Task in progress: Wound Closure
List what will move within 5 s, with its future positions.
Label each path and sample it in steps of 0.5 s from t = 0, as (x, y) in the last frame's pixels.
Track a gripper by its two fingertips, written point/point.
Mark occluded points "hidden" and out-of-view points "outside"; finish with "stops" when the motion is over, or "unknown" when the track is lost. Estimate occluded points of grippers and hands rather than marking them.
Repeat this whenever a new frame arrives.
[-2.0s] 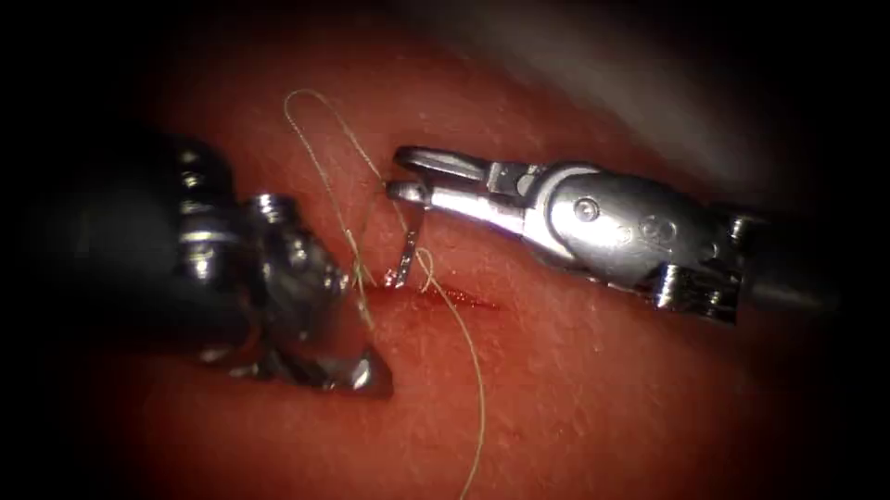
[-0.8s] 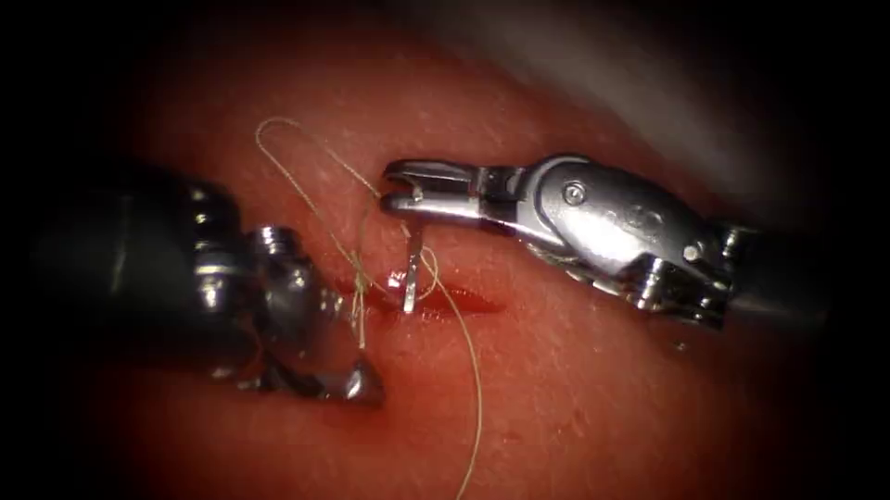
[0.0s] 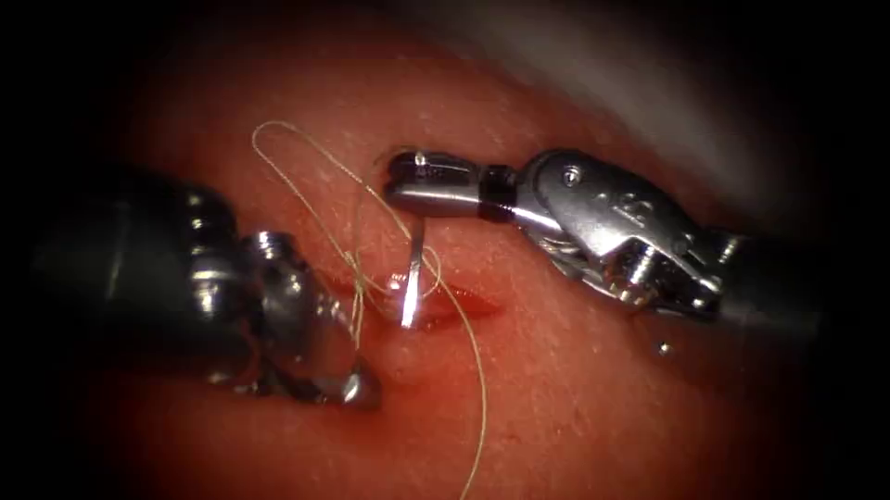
curved suture needle: (417, 247) (421, 239) (415, 249) (405, 276) (391, 336) (405, 316) (413, 294) (413, 282) (413, 281) (389, 276) (380, 303)
left gripper: (378, 401)/(370, 408) (374, 400)/(366, 407) (374, 402)/(366, 409) (367, 405)/(359, 412) (363, 388)/(355, 397) (361, 379)/(356, 391) (387, 350)/(384, 399) (429, 340)/(424, 414) (463, 351)/(458, 409) (440, 344)/(438, 383) (425, 342)/(426, 371)
right gripper: (389, 165)/(385, 193) (395, 164)/(391, 190) (388, 181)/(382, 206) (373, 216)/(367, 237) (353, 268)/(349, 292) (365, 247)/(368, 281) (404, 215)/(408, 261) (443, 199)/(445, 251) (462, 208)/(461, 256) (473, 319)/(472, 340) (426, 340)/(427, 357)

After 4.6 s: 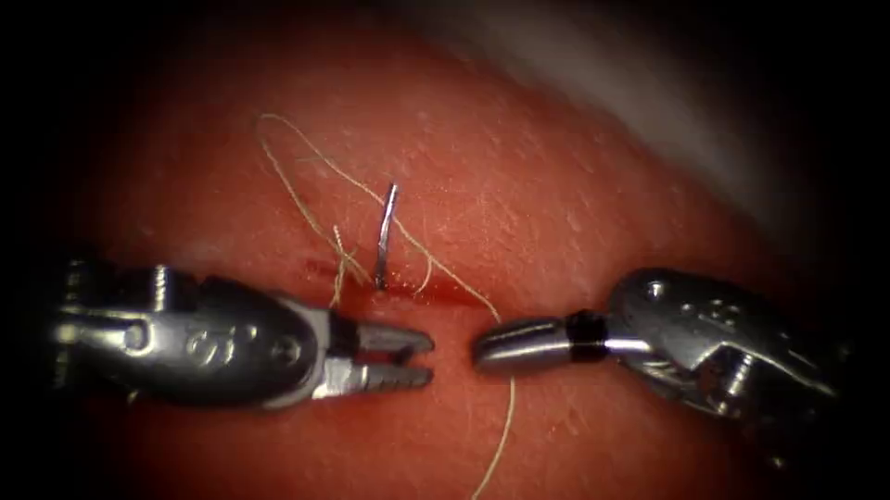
curved suture needle: (382, 275) (380, 310) (383, 359) (383, 336) (339, 241) (304, 257) (280, 279) (275, 334) (211, 297) hidden hidden
pale suture thread: (389, 256) (381, 269) (386, 269) (398, 274) (405, 262) (404, 261) (408, 267) (423, 318) (423, 338) (405, 335) (389, 340)
left gripper: (432, 342)/(431, 376) (423, 342)/(424, 369) (423, 381)/(425, 410) (390, 376)/(385, 419) (330, 316)/(324, 372) (290, 350)/(283, 403) (262, 373)/(256, 425) (199, 414)/(190, 457) (111, 358)/(96, 392) outside outside
right gripper: (474, 346)/(474, 361) (414, 339)/(416, 356) (406, 352)/(408, 365) (408, 351)/(408, 368) (412, 317)/(410, 397) (403, 288)/(392, 380) (407, 330)/(401, 370) outside (428, 462)/(424, 498) (465, 388)/(460, 466) (488, 283)/(478, 410)

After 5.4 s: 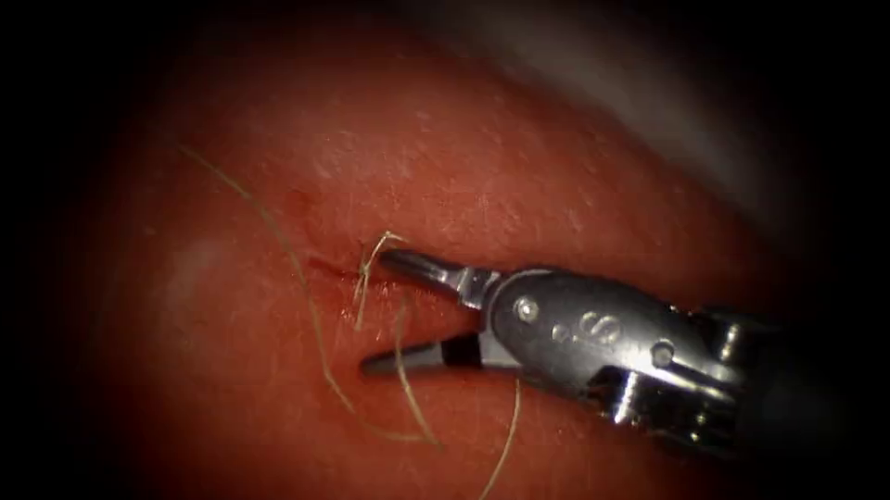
pale suture thread: (389, 339) (406, 331) (384, 350) (389, 347) (389, 347) (389, 347) (375, 347) (350, 360) (325, 372) stops
right gripper: (380, 258)/(362, 365) (380, 449)/(375, 468) outside outside (498, 301)/(491, 453) (459, 278)/(445, 393) (400, 340)/(395, 358) outside outside outside (435, 357)/(421, 498)

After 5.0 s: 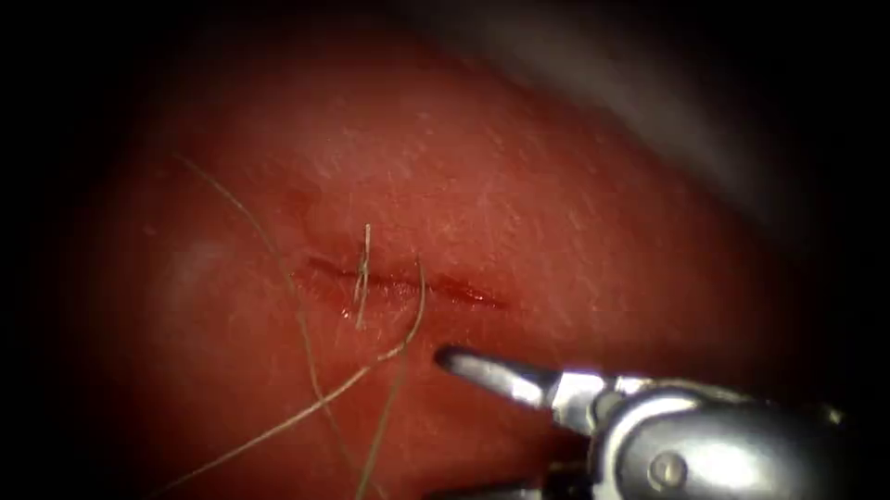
pale suture thread: (325, 372) (325, 372) (344, 336) (350, 293) (346, 300) (342, 307) (339, 311) (339, 305) stops
right gripper: (435, 357)/(421, 498) (378, 301)/(366, 399) outside outside outside outside (555, 411)/(544, 483) (605, 265)/(590, 399) (556, 258)/(542, 402) (441, 343)/(434, 463) (415, 388)/(409, 498)

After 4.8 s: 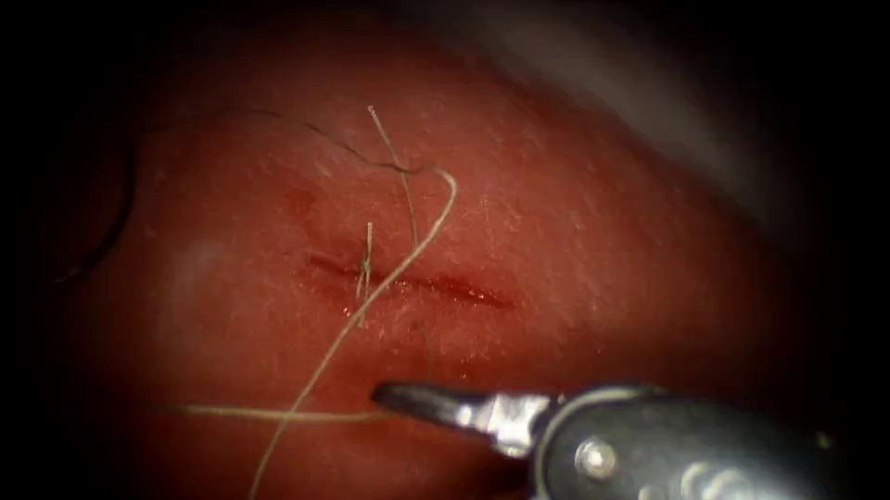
pale suture thread: (339, 303) (339, 303) (339, 303) (323, 299) (307, 295) (295, 300) (317, 294) (325, 294) (325, 294) (350, 285) (390, 291)
left gripper: outside (138, 322)/(118, 451) (399, 410)/(369, 498) (342, 403)/(325, 494) (285, 396)/(281, 487) (248, 429)/(250, 460) (321, 410)/(321, 436) (337, 403)/(335, 421) (334, 403)/(332, 421) (377, 315)/(389, 421) (414, 319)/(426, 428)
right gripper: (373, 394)/(369, 498) (478, 378)/(470, 498) (560, 358)/(547, 498) (550, 364)/(538, 498) (540, 369)/(530, 498) (528, 379)/(520, 498) (466, 389)/(456, 498) (353, 353)/(339, 435) (360, 360)/(349, 429) (438, 378)/(435, 403) (555, 377)/(553, 398)

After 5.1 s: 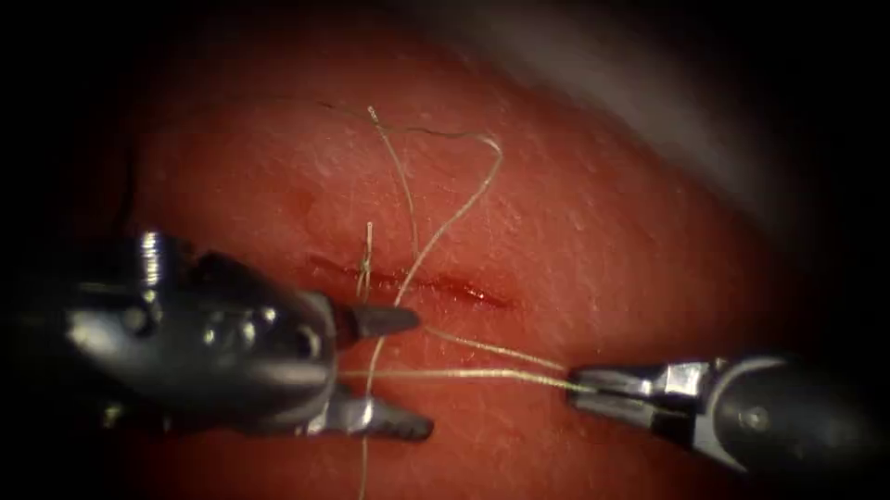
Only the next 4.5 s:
pale suture thread: (395, 292) (405, 292) (415, 294) (409, 294) (378, 292) (374, 296) (373, 299) stops
left gripper: (419, 319)/(431, 429) (412, 322)/(423, 424) (477, 329)/(487, 429) (480, 346)/(486, 434) (390, 358)/(392, 422) (356, 357)/(356, 419) (329, 355)/(329, 417) (311, 358)/(310, 410) (296, 367)/(294, 401) (314, 371)/(312, 394)
right gripper: (570, 376)/(569, 397) (608, 377)/(606, 398) (601, 383)/(600, 405) (592, 387)/(590, 408) (640, 384)/(638, 404) (648, 383)/(646, 403) (660, 380)/(658, 400) (669, 377)/(667, 397) (669, 376)/(667, 396) (662, 374)/(660, 417)

